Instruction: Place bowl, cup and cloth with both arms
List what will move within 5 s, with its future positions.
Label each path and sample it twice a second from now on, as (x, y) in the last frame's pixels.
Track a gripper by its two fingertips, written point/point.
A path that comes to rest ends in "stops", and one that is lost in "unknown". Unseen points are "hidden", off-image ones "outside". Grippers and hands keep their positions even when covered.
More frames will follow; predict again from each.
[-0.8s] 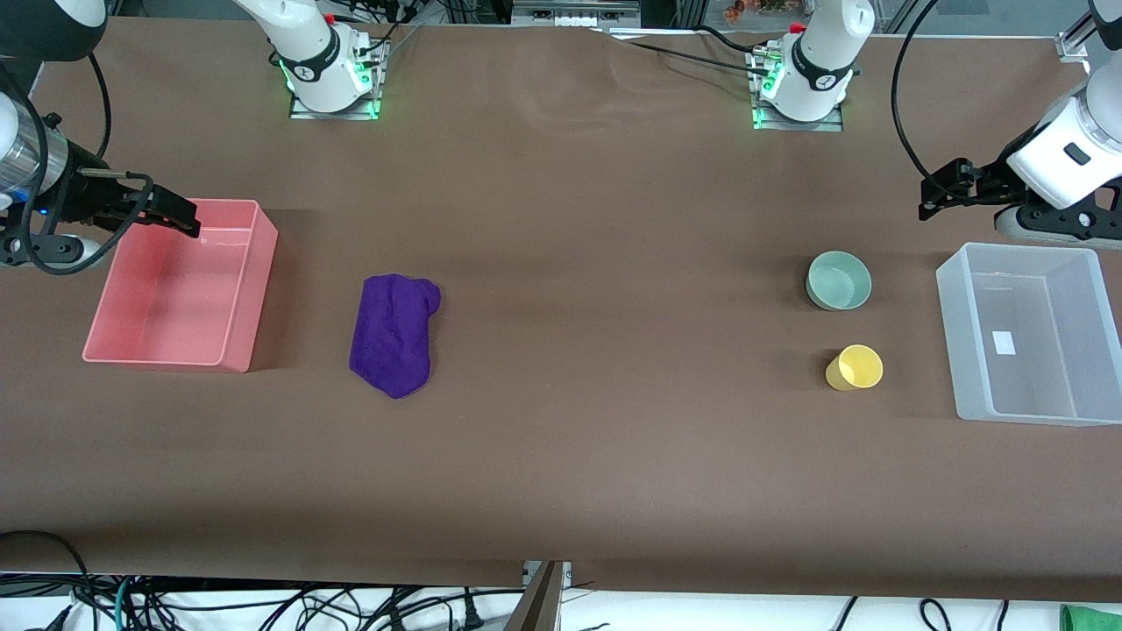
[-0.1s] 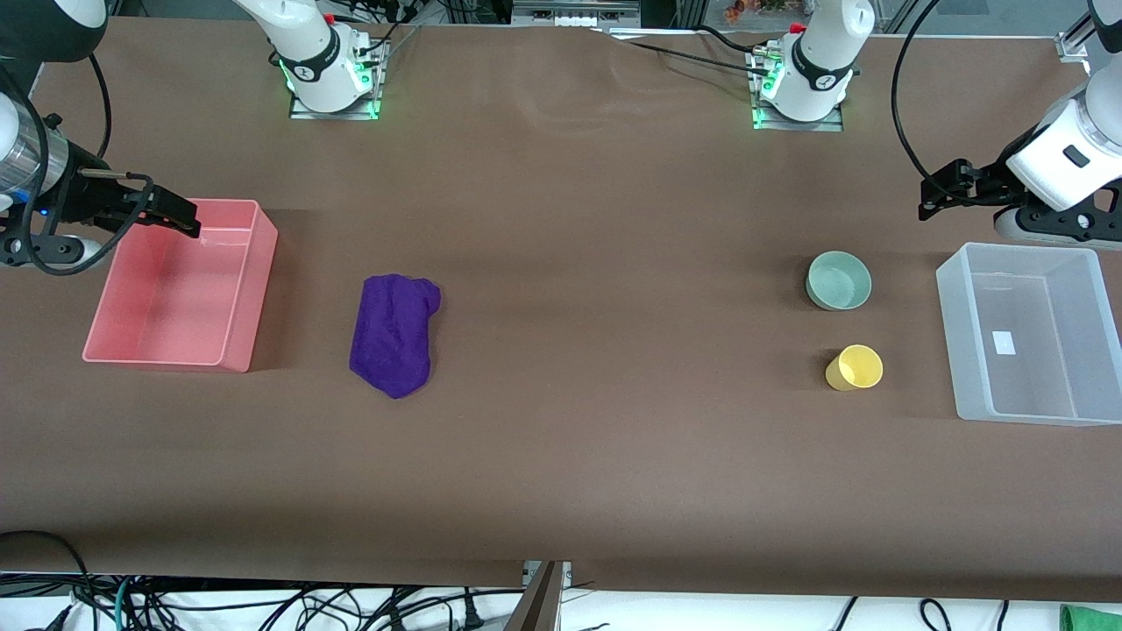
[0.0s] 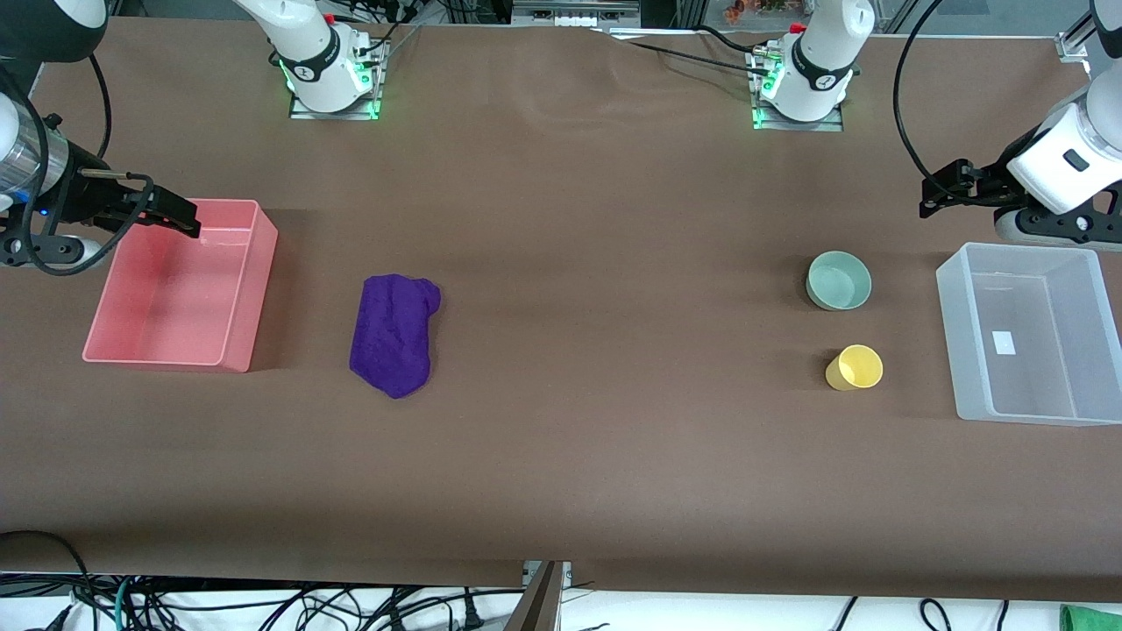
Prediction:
purple cloth: (394, 333) (394, 333) (394, 333) (394, 333) (394, 333) (394, 333) (396, 338) (292, 311) (178, 276) (166, 265) (188, 275)
green bowl: (838, 280) (838, 280) (838, 280) (838, 280) (839, 280) (890, 274) (1005, 281) (1034, 308) (1012, 332) (1012, 333) hidden
robot's left gripper: (924, 211)/(992, 218) (906, 217)/(964, 223) (887, 266)/(935, 279) (847, 284)/(884, 298) (856, 293)/(862, 297) (886, 291)/(887, 291) (1040, 293)/(1041, 294) (1058, 342)/(1059, 343) (1037, 347)/(1053, 358) (1028, 342)/(1081, 372) (884, 366)/(928, 384)
robot's right gripper: (125, 229)/(193, 231) (136, 238)/(202, 241) (200, 269)/(258, 270) (300, 306)/(350, 308) (351, 325)/(396, 328) (378, 327)/(414, 329) (392, 331)/(397, 331) (295, 318)/(300, 318) (125, 260)/(130, 259) (150, 257)/(154, 257) (143, 261)/(168, 259)

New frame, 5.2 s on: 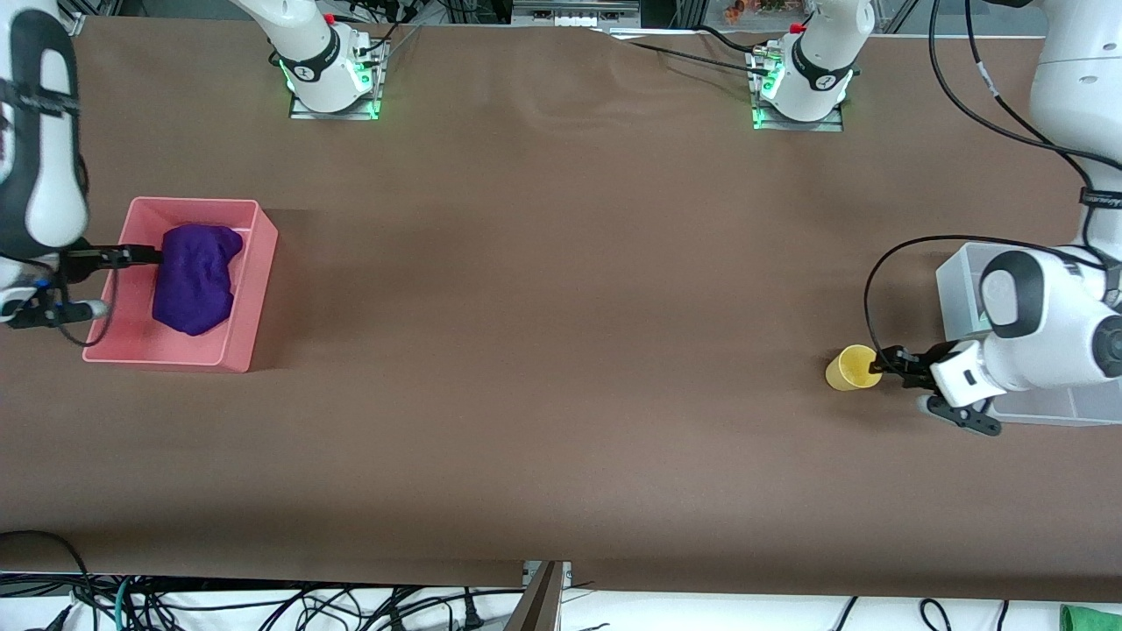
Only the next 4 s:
yellow cup: (854, 368) (857, 363) (980, 330) (1047, 310) (1018, 327) stops
robot's left gripper: (872, 367)/(905, 380) (873, 368)/(876, 369) (985, 341)/(987, 341) (1082, 313)/(1083, 314) (1042, 333)/(1045, 334) (1059, 327)/(1099, 342) (1003, 302)/(1071, 311) (942, 251)/(1007, 251) (942, 226)/(1007, 226)
robot's right gripper: (121, 262)/(159, 257) (123, 267)/(182, 255) (83, 251)/(155, 237) (77, 235)/(149, 229) stops

